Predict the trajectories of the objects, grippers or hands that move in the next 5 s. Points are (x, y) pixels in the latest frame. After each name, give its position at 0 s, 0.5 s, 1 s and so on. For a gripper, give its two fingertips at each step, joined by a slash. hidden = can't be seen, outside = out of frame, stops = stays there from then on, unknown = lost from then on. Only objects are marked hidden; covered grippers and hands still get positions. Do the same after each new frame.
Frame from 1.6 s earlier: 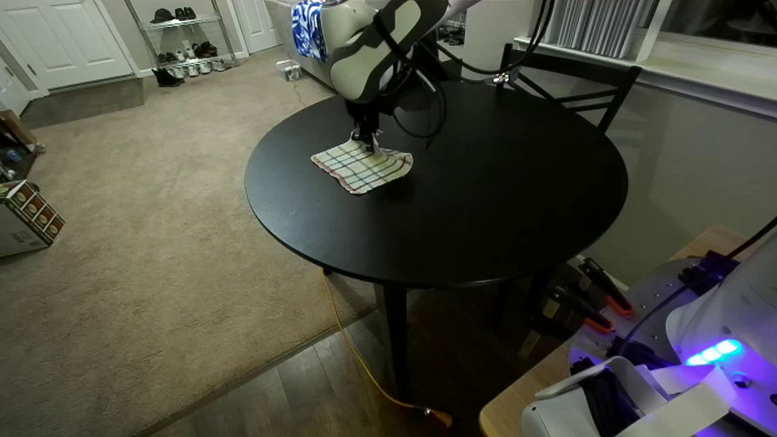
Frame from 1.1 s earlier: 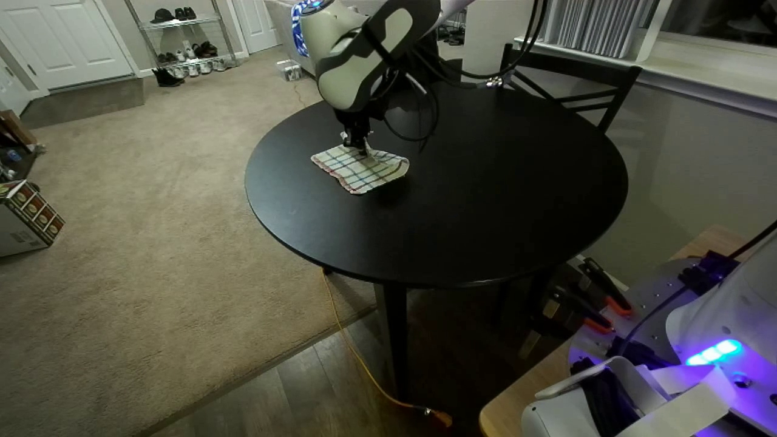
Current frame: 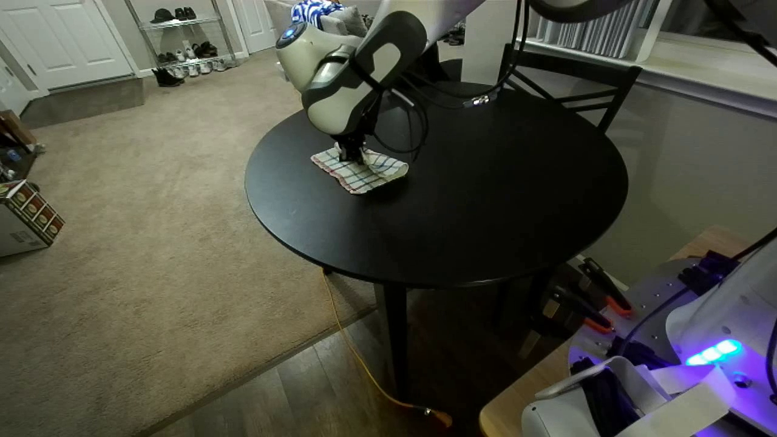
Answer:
gripper: (363, 161)/(362, 162) (352, 150)/(352, 152) (363, 141)/(363, 143) (372, 157)/(372, 159) (368, 160)/(367, 162) (359, 158)/(359, 160) (357, 157)/(357, 159) (355, 163)/(354, 165) (350, 166)/(350, 168) (346, 160)/(345, 164) (347, 154)/(344, 172)

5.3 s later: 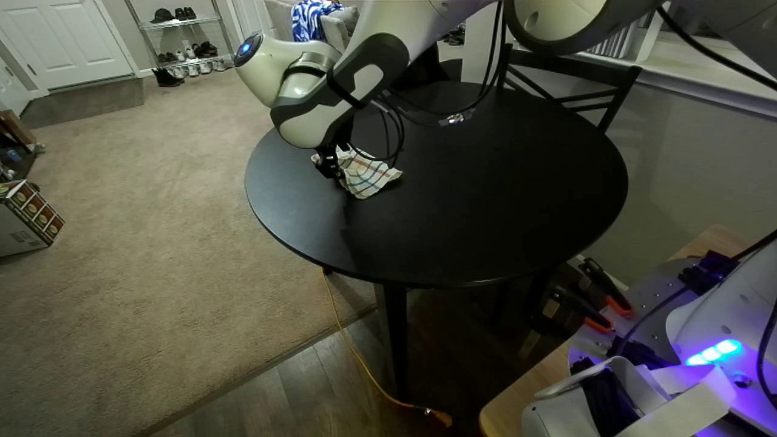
gripper: (347, 150)/(343, 175) (347, 150)/(343, 176) (347, 149)/(342, 176) (336, 151)/(332, 181) (331, 152)/(327, 182) (331, 154)/(327, 184) (326, 156)/(322, 186) (313, 130)/(310, 164) (349, 118)/(341, 150) (378, 143)/(369, 170) (378, 143)/(369, 170)

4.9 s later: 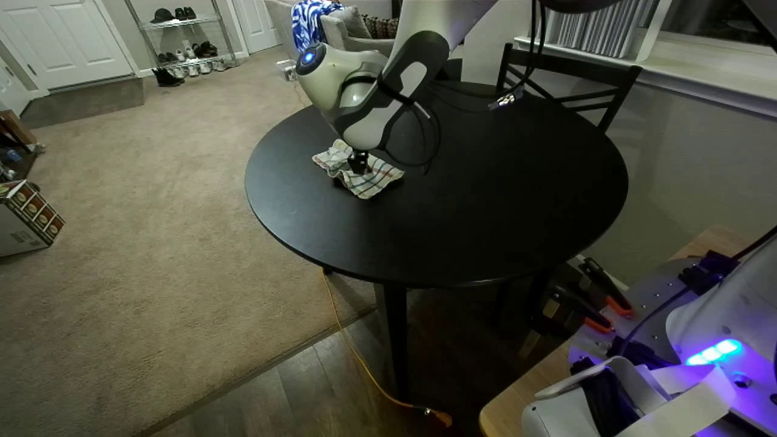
gripper: (378, 143)/(369, 170) (377, 143)/(369, 171) (373, 143)/(365, 171) (351, 131)/(342, 161) (352, 130)/(343, 160) (352, 131)/(343, 160) (348, 132)/(339, 162) (350, 134)/(341, 164) (342, 128)/(333, 158) (331, 128)/(321, 157) (330, 128)/(320, 157)

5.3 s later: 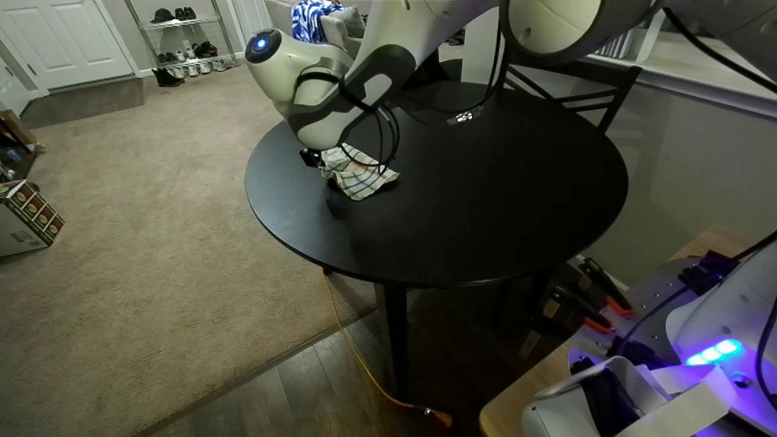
gripper: (332, 134)/(322, 163) (330, 131)/(321, 161) (331, 131)/(322, 161) (319, 135)/(311, 165) (298, 137)/(293, 168) (297, 139)/(292, 170) (300, 138)/(295, 169) (313, 133)/(306, 163) (333, 135)/(323, 165) (340, 132)/(330, 163) (331, 130)/(325, 162)

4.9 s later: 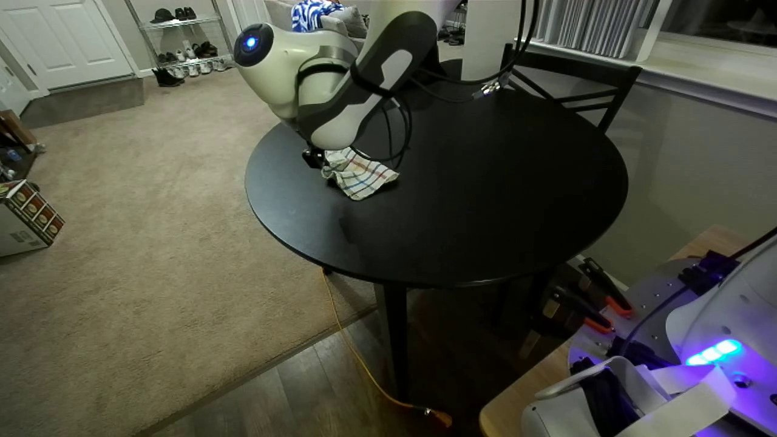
gripper: (332, 130)/(326, 162) (329, 132)/(324, 164) (332, 140)/(328, 171) (329, 138)/(326, 169) (329, 129)/(326, 161) (338, 138)/(335, 168) (338, 139)/(336, 169) (331, 133)/(328, 163) (330, 134)/(328, 164) (322, 135)/(322, 165) (314, 133)/(316, 164)

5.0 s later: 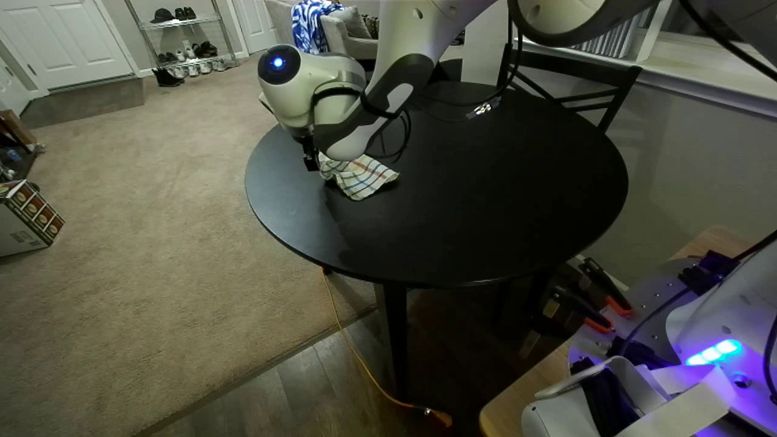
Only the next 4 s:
gripper: (314, 133)/(316, 164) (314, 134)/(316, 165) (312, 134)/(314, 166) (322, 127)/(322, 158) (333, 141)/(331, 171) (335, 143)/(332, 173) (333, 145)/(330, 175) (330, 140)/(327, 170) (324, 133)/(321, 164)

